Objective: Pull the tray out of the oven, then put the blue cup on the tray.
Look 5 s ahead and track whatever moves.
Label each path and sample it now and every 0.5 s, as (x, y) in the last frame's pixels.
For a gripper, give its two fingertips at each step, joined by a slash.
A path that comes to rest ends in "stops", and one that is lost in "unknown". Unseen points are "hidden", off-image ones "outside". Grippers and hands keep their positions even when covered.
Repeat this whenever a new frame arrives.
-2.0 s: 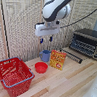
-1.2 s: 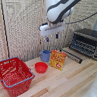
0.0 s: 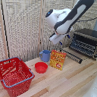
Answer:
grey ribbed oven tray: (88, 43) (88, 43) (88, 43) (88, 43) (88, 43) (88, 43) (88, 43) (88, 43) (88, 43) (87, 44) (84, 45)
gripper: (69, 38)/(63, 44) (73, 39)/(68, 45) (75, 37)/(70, 43) (80, 37)/(75, 43) (85, 39)/(79, 44) (89, 41)/(83, 46) (89, 42)/(83, 47) (89, 44)/(86, 46) (88, 45)/(87, 45) (85, 46)/(85, 46) (81, 47)/(81, 48)

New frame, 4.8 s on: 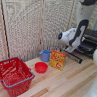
grey ribbed oven tray: (85, 44) (83, 45) (82, 46) (81, 46) stops
gripper: (82, 47)/(82, 47) (79, 48)/(79, 49) (75, 51)/(74, 51) (75, 48)/(71, 52) (74, 41)/(68, 47) (73, 40)/(66, 45) (73, 39)/(65, 43) (67, 41)/(59, 43) (59, 43)/(51, 43) (55, 46)/(47, 44) (56, 46)/(48, 44)

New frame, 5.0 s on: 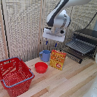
blue cup: (45, 56) (45, 56) (45, 56) (46, 56) (46, 56) (47, 56) (48, 53) (50, 46) (56, 41) (61, 37) (68, 35)
gripper: (56, 46)/(48, 44) (58, 49)/(51, 47) (56, 51)/(48, 50) (57, 57)/(49, 56) (56, 58)/(50, 57) (54, 57)/(52, 57) (53, 55)/(53, 54) (55, 45)/(55, 45) (59, 37)/(59, 37) (66, 35)/(66, 35) (73, 36)/(73, 36)

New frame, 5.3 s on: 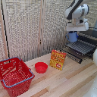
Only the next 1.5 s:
blue cup: (72, 37) (78, 39) (76, 41) (75, 42)
gripper: (78, 37)/(78, 37) (84, 39)/(84, 39) (82, 41)/(82, 41) (82, 37)/(78, 37)

